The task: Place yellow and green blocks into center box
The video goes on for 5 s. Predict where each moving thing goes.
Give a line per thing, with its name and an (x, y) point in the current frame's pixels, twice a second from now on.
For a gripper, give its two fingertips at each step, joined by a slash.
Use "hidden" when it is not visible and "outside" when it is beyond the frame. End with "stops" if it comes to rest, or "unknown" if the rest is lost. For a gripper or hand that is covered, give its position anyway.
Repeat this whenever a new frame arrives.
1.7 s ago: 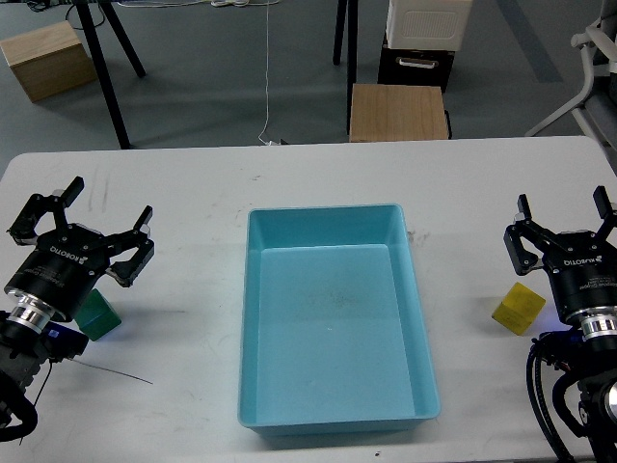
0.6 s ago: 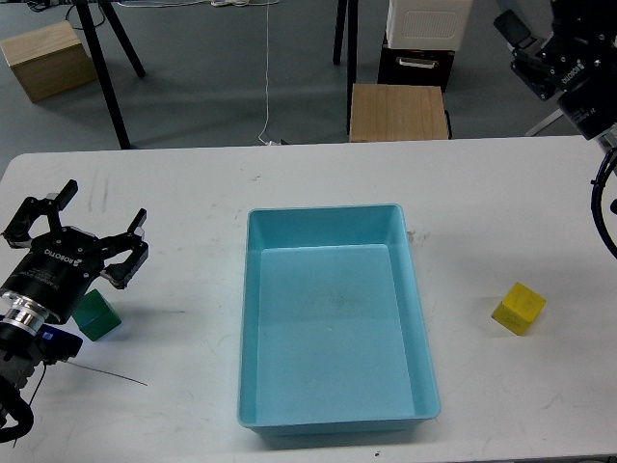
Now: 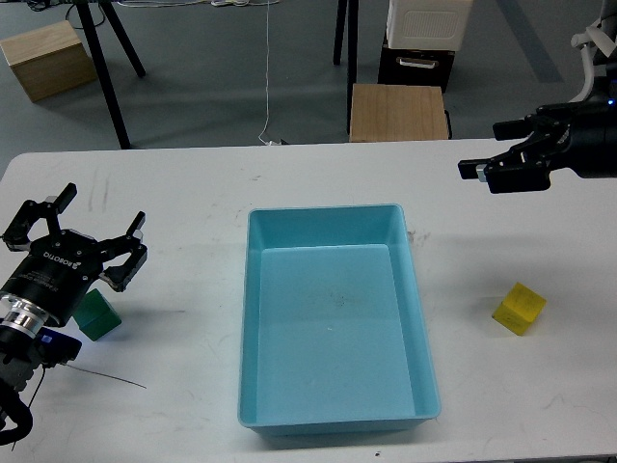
yellow block: (519, 309) (519, 309) (519, 309) (519, 309) (518, 307) (514, 296) (427, 207) (342, 208) (315, 292) (327, 308) (334, 311)
robot's left gripper: (81, 190)/(144, 217) (79, 192)/(142, 218) (74, 194)/(136, 219) (73, 195)/(135, 220) (72, 195)/(135, 220) (70, 196)/(132, 221) (69, 196)/(132, 221) (66, 201)/(128, 226) (60, 196)/(124, 220) stops
robot's right gripper: (468, 178)/(500, 142) (509, 270)/(538, 234) (509, 307)/(536, 272) (506, 326)/(531, 289) (505, 328)/(522, 302) (511, 292)/(512, 291) (443, 112)/(443, 112) (322, 201)/(322, 201) (310, 292)/(310, 292) (337, 323)/(327, 287) (344, 330)/(336, 276)

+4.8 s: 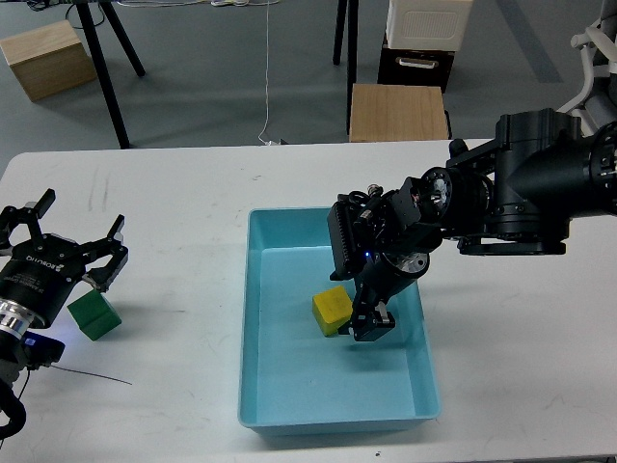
robot's left gripper: (60, 196)/(123, 220) (35, 187)/(100, 214) outside outside outside (141, 187)/(108, 135) (141, 275)/(117, 225) (107, 302)/(79, 258) (97, 310)/(68, 269) (97, 326)/(69, 290) (119, 315)/(106, 296)
robot's right gripper: (342, 331)/(334, 277) (288, 222)/(299, 166) (143, 3)/outside outside outside outside outside outside outside outside outside

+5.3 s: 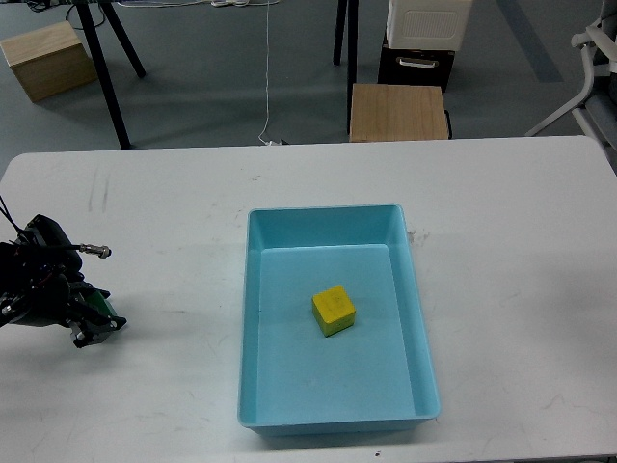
green block: (94, 313) (162, 241) (237, 185) (285, 227) (313, 265) (330, 287) (332, 290) stops
robot's left gripper: (117, 307)/(113, 300) (102, 211)/(96, 204) (251, 175)/(246, 165) (353, 239)/(350, 228) (349, 282)/(346, 269) (353, 297)/(345, 266) (358, 311)/(346, 266) (356, 297)/(350, 276) (362, 306)/(348, 257) (414, 262)/(387, 214) (305, 62)/(293, 83)

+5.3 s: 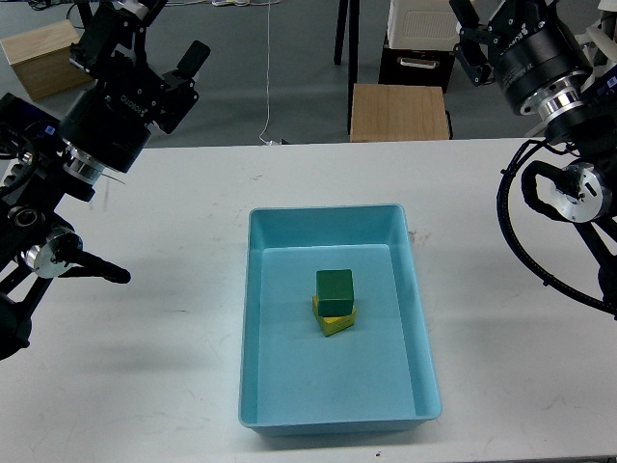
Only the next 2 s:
robot's left gripper: outside/(201, 47) (107, 70)/(168, 112) (122, 162)/(187, 190) (116, 191)/(184, 203) (112, 196)/(181, 204)
robot's right gripper: outside (608, 24)/(529, 69) outside/(553, 164) outside/(568, 189) outside/(562, 194)

